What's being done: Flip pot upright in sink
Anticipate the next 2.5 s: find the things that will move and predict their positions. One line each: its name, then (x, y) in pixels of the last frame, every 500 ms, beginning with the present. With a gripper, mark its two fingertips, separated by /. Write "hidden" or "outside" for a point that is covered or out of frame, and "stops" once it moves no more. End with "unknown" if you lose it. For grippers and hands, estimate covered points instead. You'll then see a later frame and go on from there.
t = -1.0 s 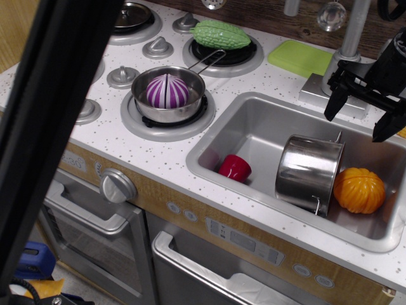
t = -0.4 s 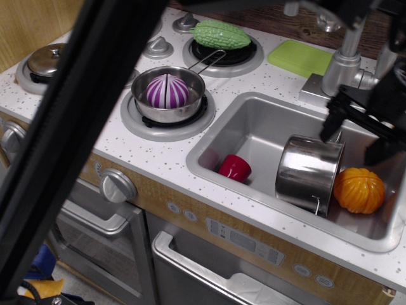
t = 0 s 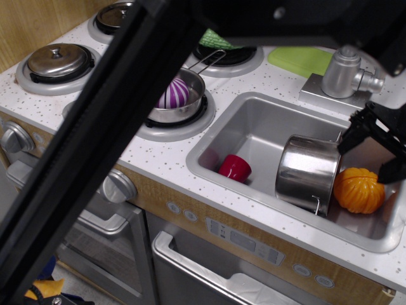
orange toy pumpkin: (359, 190) (359, 190) (359, 190) (359, 190) (359, 186) (360, 181)
black gripper: (341, 152)/(380, 182) (318, 147)/(353, 177) (311, 151)/(344, 182) (306, 148)/(328, 170) (295, 143)/(313, 156) (285, 138)/(299, 141)

